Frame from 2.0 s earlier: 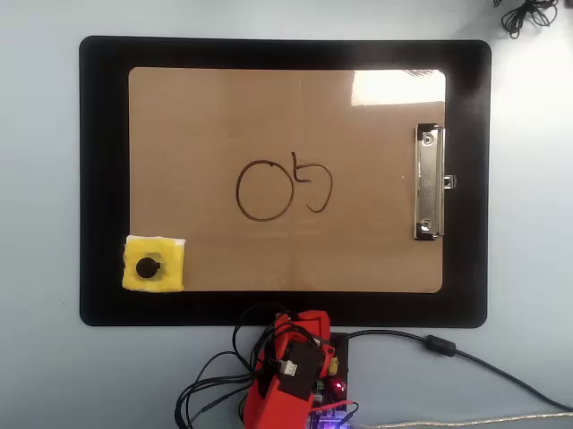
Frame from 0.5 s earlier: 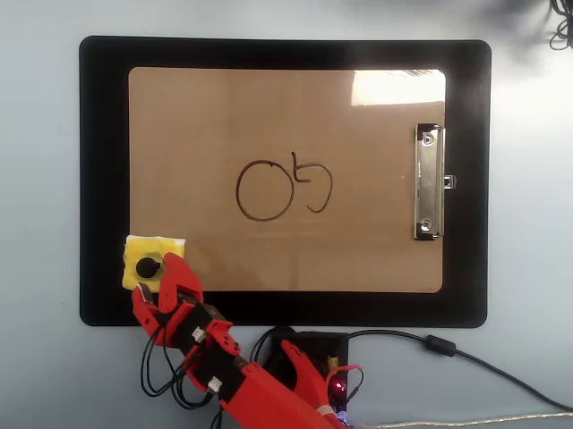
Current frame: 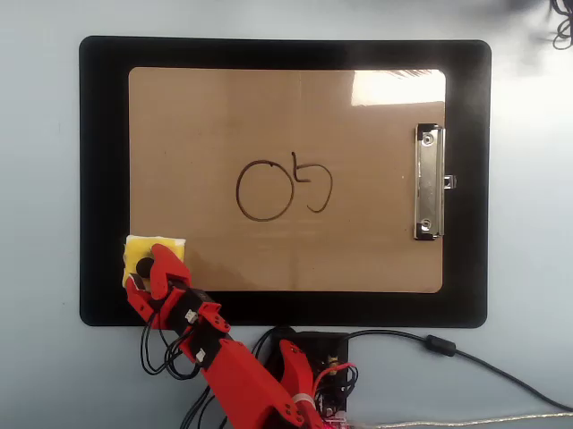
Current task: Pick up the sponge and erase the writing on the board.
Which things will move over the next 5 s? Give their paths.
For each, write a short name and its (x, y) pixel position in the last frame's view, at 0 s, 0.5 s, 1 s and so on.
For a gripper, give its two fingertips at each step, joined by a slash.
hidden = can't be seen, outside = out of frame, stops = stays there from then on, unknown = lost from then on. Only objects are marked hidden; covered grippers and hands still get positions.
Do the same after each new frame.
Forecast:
yellow sponge with black knob: (154, 264) (152, 264) (155, 256) (283, 236) (346, 223) (330, 209) (325, 191) (326, 172) (320, 158) (308, 149) (296, 139)
red robot gripper: (130, 277)/(156, 245) (134, 276)/(152, 249) (135, 263)/(157, 240) (264, 230)/(296, 228) (331, 212)/(362, 220) (316, 199)/(345, 205) (312, 183)/(340, 188) (313, 164)/(341, 168) (306, 149)/(334, 153) (294, 139)/(322, 142) (283, 128)/(310, 130)

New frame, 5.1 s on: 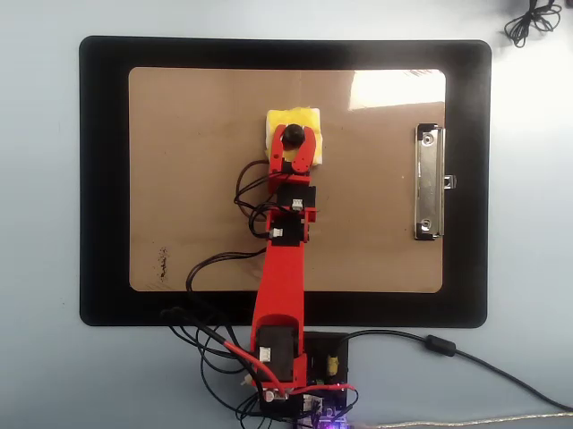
yellow sponge with black knob: (294, 137) (289, 201) (289, 166) (288, 180) (282, 231) (270, 198) (265, 184) (266, 245) (253, 232) (235, 183) (220, 177)
red robot gripper: (280, 126)/(308, 128) (274, 190)/(304, 192) (274, 153)/(304, 156) (273, 167)/(303, 169) (268, 220)/(297, 222) (255, 189)/(284, 189) (250, 173)/(279, 172) (252, 236)/(280, 235) (237, 225)/(265, 221) (217, 175)/(247, 171) (202, 172)/(230, 165)

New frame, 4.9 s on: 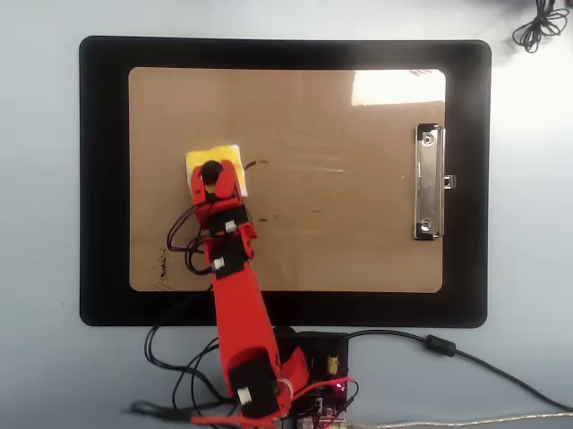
yellow sponge with black knob: (217, 173) (234, 192) (252, 210) (258, 224) (261, 238) (263, 242) (262, 209) (246, 191) (175, 231) (151, 245) (151, 246)
red robot gripper: (198, 168)/(227, 161) (216, 186)/(244, 180) (234, 204)/(262, 199) (241, 218)/(268, 214) (245, 231)/(271, 228) (248, 235)/(274, 232) (246, 201)/(272, 198) (229, 183)/(256, 178) (152, 229)/(179, 214) (126, 260)/(158, 236) (234, 284)/(254, 277)

